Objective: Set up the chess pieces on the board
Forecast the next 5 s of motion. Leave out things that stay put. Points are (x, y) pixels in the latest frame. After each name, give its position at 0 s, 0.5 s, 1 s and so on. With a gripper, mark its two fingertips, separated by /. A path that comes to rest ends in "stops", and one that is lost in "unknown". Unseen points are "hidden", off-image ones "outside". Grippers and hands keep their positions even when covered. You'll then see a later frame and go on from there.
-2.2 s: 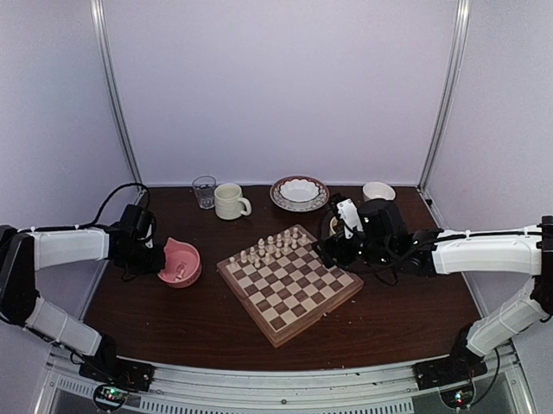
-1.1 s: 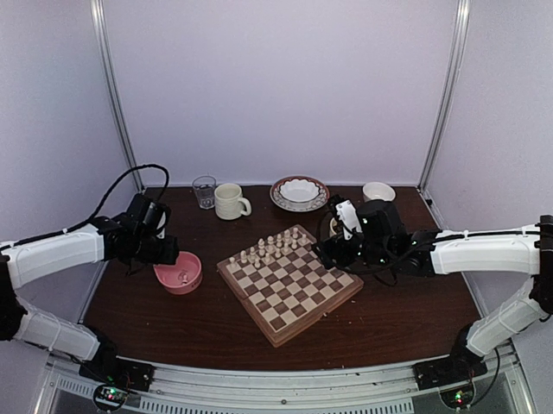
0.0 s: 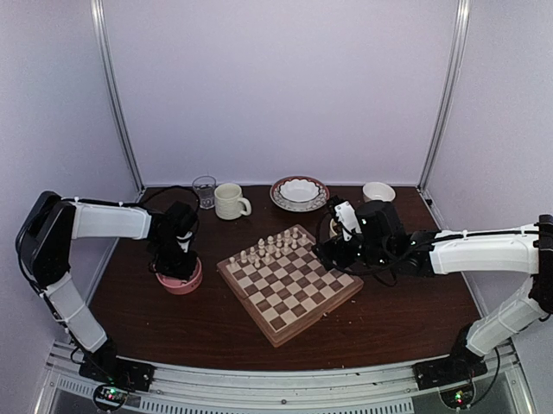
white chess pawn: hidden (180, 272) (184, 269) (205, 265) (223, 268) (239, 283) (247, 291) (247, 291) (246, 290) (246, 288) (253, 279)
robot's left gripper: (184, 277)/(189, 278) (179, 260)/(182, 260) (185, 259)/(188, 259) (210, 254)/(211, 254) (231, 261)/(232, 262) (244, 271)/(245, 273) (253, 280)/(253, 281) (254, 279)/(255, 280) (254, 278)/(254, 280) (252, 275)/(252, 277) (218, 251)/(221, 252)
robot's right gripper: (313, 248)/(341, 235) (313, 248)/(341, 235) (312, 249)/(339, 235) (294, 255)/(315, 242) (275, 271)/(291, 253) (262, 300)/(266, 283) (251, 305)/(253, 288) (250, 299)/(250, 289) (250, 296)/(250, 291) (250, 295)/(250, 293) (260, 276)/(261, 274)

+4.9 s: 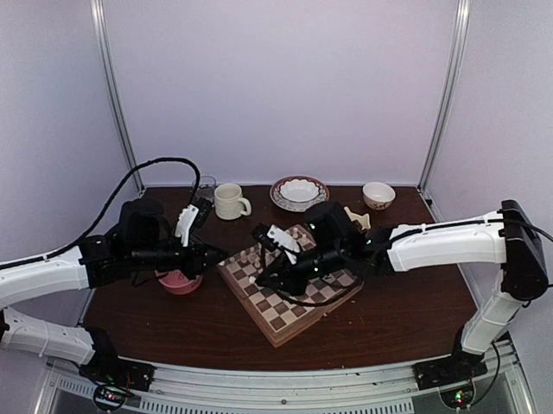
robot's left gripper: (225, 253)/(227, 255) (209, 251)/(212, 253) (214, 256)/(217, 257) (213, 253)/(216, 255) (209, 250)/(213, 252) (208, 252)/(211, 254) stops
robot's right gripper: (258, 282)/(259, 280) (293, 293)/(294, 290) (306, 298)/(313, 284) (310, 294)/(319, 277) (306, 293)/(316, 280) (306, 297)/(313, 288) (304, 297)/(309, 290) (294, 284)/(296, 282) (259, 268)/(261, 266) (252, 266)/(254, 264) (249, 266)/(251, 264)

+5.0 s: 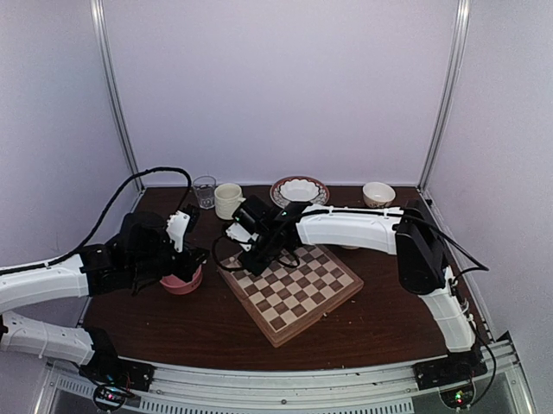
robot's left gripper: (205, 251)/(208, 253) (205, 251)/(208, 252) (204, 250)/(208, 252) (215, 254)/(218, 255) (264, 281)/(267, 284) (279, 295)/(282, 298) (272, 291)/(283, 301) (245, 267)/(261, 278) (180, 228)/(199, 231) (176, 239)/(195, 244) (178, 241)/(197, 247)
robot's right gripper: (249, 266)/(251, 264) (249, 267)/(251, 265) (243, 267)/(250, 259) (270, 258)/(277, 248) (317, 263)/(325, 257) (320, 251)/(329, 246) (317, 253)/(326, 248) (295, 277)/(304, 267) (282, 307)/(289, 295) (278, 305)/(284, 294) (278, 300)/(281, 297)

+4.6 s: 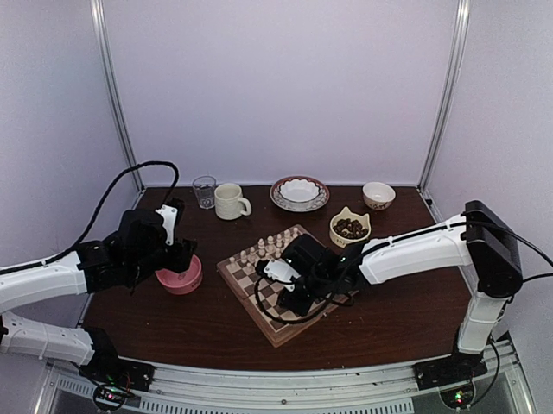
robot's left gripper: (177, 239)/(196, 245) (178, 241)/(197, 247) (174, 238)/(192, 244) (174, 240)/(192, 245) (172, 239)/(190, 244) (172, 239)/(190, 244) (172, 239)/(190, 244) (164, 240)/(194, 249) (164, 240)/(195, 253) (134, 225)/(168, 234) (120, 245)/(150, 247)
robot's right gripper: (279, 304)/(284, 295) (277, 300)/(279, 296) (253, 283)/(256, 280) (240, 276)/(242, 272) (238, 274)/(240, 271) (235, 272)/(239, 267) (233, 274)/(242, 263) (262, 249)/(289, 220) (343, 237)/(377, 219) (414, 222)/(447, 219) (405, 236)/(433, 231)

